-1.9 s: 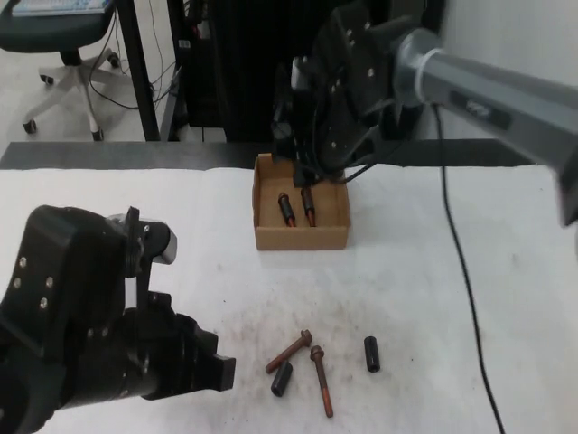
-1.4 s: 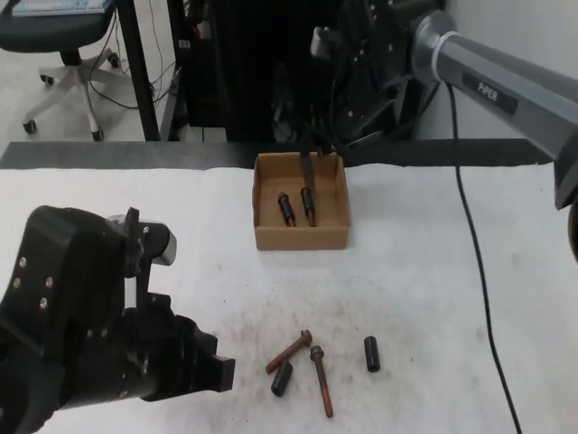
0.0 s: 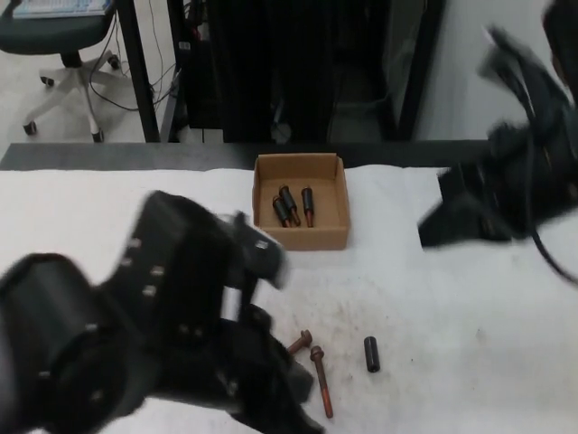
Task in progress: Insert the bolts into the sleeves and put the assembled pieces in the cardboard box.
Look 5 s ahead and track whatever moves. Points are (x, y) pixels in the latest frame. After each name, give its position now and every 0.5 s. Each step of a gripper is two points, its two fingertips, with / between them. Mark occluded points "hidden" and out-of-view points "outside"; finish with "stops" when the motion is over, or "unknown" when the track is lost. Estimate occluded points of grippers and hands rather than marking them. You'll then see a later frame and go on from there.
rusty bolt: (290, 352) (290, 352) (290, 352) (290, 352) (290, 352) (290, 352) (290, 352) (290, 352) (290, 352) (287, 336) (292, 199)
left gripper: (287, 374)/(305, 392) (284, 344)/(301, 360) (285, 338)/(301, 354) (285, 337)/(300, 352) (283, 341)/(297, 355) (287, 331)/(303, 346) (283, 345)/(298, 361) (283, 348)/(297, 363) (286, 344)/(299, 359) (289, 328)/(297, 339) (292, 181)/(302, 193)
right gripper: (422, 237)/(433, 221) (450, 286)/(455, 269) (473, 275)/(477, 258) (483, 269)/(488, 253) (483, 269)/(488, 253) (483, 269)/(488, 253) (483, 269)/(488, 253) (481, 288)/(486, 271) (478, 318)/(482, 302) (473, 300)/(478, 284) (467, 320)/(481, 303)

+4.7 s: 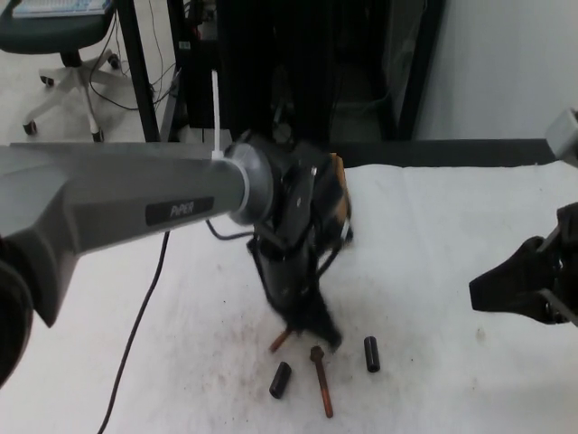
rusty bolt: (289, 331) (294, 110) (252, 168) (209, 226) (196, 275) (193, 291) (193, 297) (193, 301) (193, 304) stops
left gripper: (291, 322)/(299, 332) (293, 87)/(303, 100) (247, 142)/(260, 158) (202, 198)/(217, 216) (188, 245)/(203, 264) (187, 261)/(202, 281) (187, 266)/(201, 287) (187, 270)/(202, 291) (188, 274)/(202, 294) stops
right gripper: (472, 298)/(477, 282) (463, 334)/(483, 317) (430, 323)/(452, 314) (396, 313)/(421, 311) (386, 348)/(411, 351) (373, 341)/(397, 343) (370, 353)/(394, 354) (369, 362)/(392, 360) (367, 367)/(389, 363) (365, 372)/(387, 365) (359, 363)/(381, 355)

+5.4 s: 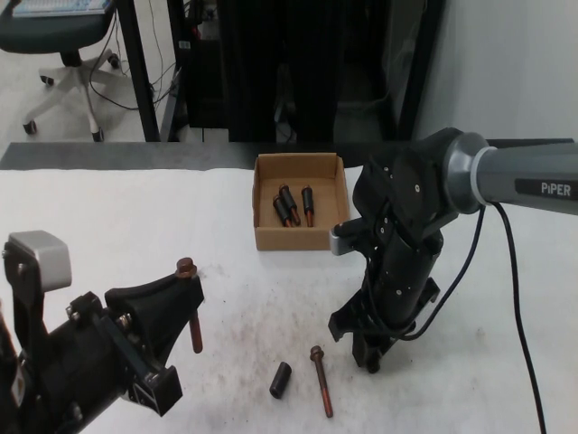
rusty bolt: (191, 305) (191, 309) (191, 314) (190, 313) (184, 287) (198, 151) (263, 45) (342, 36) (372, 51) (378, 48) (380, 59)
black sleeve: (371, 354) (371, 354) (371, 354) (371, 349) (358, 318) (346, 226) (376, 166) (383, 170) (374, 172) (373, 152) (372, 146)
left gripper: (186, 275)/(201, 296) (186, 279)/(201, 300) (186, 284)/(201, 304) (185, 283)/(199, 303) (177, 258)/(192, 277) (188, 117)/(206, 139) (254, 24)/(269, 34) (340, 5)/(350, 20) (374, 7)/(383, 32) (380, 4)/(390, 30) (382, 16)/(392, 43)
right gripper: (359, 363)/(382, 354) (362, 366)/(380, 358) (364, 368)/(379, 362) (364, 364)/(378, 358) (353, 333)/(366, 328) (340, 245)/(350, 225) (366, 191)/(376, 159) (373, 194)/(382, 163) (364, 195)/(373, 165) (362, 178)/(372, 146) (361, 173)/(372, 139)

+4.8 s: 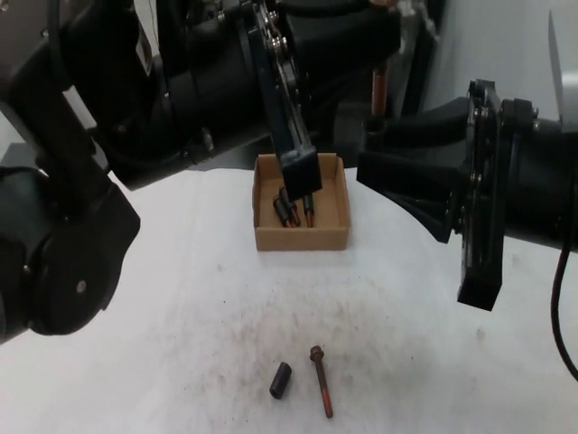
rusty bolt: (382, 46) (376, 78) (374, 83) (373, 80) (372, 72) (372, 68) (377, 74) (382, 80) (380, 84) (379, 109) (376, 147)
black sleeve: (373, 140) (371, 154) (371, 156) (371, 155) (371, 152) (371, 154) (370, 160) (370, 160) (371, 156) stops
left gripper: (384, 2)/(394, 29) (380, 36)/(390, 65) (379, 42)/(389, 71) (377, 38)/(387, 68) (375, 31)/(385, 60) (376, 26)/(386, 55) (380, 32)/(391, 61) (386, 38)/(397, 68) (384, 43)/(395, 72) (381, 54)/(396, 85) (374, 52)/(400, 91)
right gripper: (360, 168)/(372, 134) (361, 179)/(372, 147) (362, 180)/(372, 147) (362, 178)/(372, 146) (361, 176)/(372, 143) (361, 178)/(372, 145) (360, 184)/(372, 152) (360, 184)/(372, 152) (360, 180)/(372, 148) (361, 174)/(372, 142) (361, 173)/(372, 141)

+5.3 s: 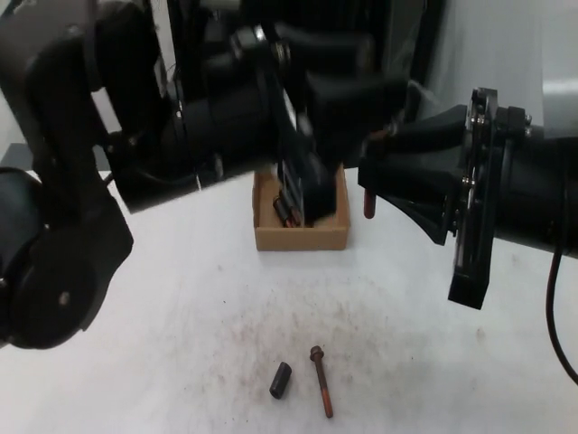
rusty bolt: (374, 170) (376, 157) (359, 162) (330, 180) (310, 195) (331, 205) stops
black sleeve: (373, 158) (376, 145) (359, 151) (329, 170) (309, 187) (331, 199) stops
rusty bolt: (322, 381) (322, 381) (322, 381) (322, 381) (322, 381) (322, 381) (322, 381) (322, 381) (322, 381) (327, 379) (336, 376)
bolt with black sleeve: (283, 213) hidden hidden hidden (281, 214) (270, 219) stops
left gripper: (370, 51)/(403, 94) (283, 137)/(312, 162) (228, 206)/(252, 223) (194, 262)/(214, 279) (168, 307)/(185, 323) (179, 306)/(196, 322) (171, 304)/(188, 321) (163, 303)/(180, 319) stops
right gripper: (361, 172)/(372, 140) (364, 156)/(377, 134) (348, 157)/(362, 143) (320, 169)/(334, 162) (301, 185)/(318, 182) (319, 215)/(343, 204) (319, 303)/(342, 292) (319, 391)/(340, 381) (311, 388)/(333, 378) (314, 379)/(333, 371) (328, 366)/(342, 363)

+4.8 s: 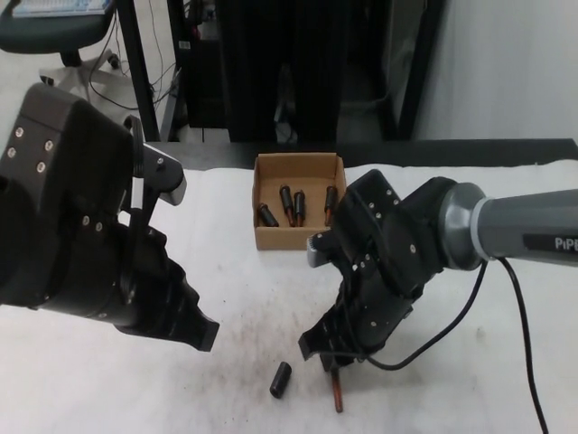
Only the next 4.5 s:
rusty bolt: (335, 376) (338, 378) (338, 379) (337, 380) (344, 392) stops
right gripper: (327, 368)/(340, 364) (330, 366)/(343, 362) (328, 368)/(341, 364) (327, 372)/(339, 365) (333, 384)/(345, 376) (326, 358)/(343, 348) (331, 362)/(352, 349) (340, 388)/(362, 374) (342, 400)/(365, 384) (343, 405)/(365, 388)

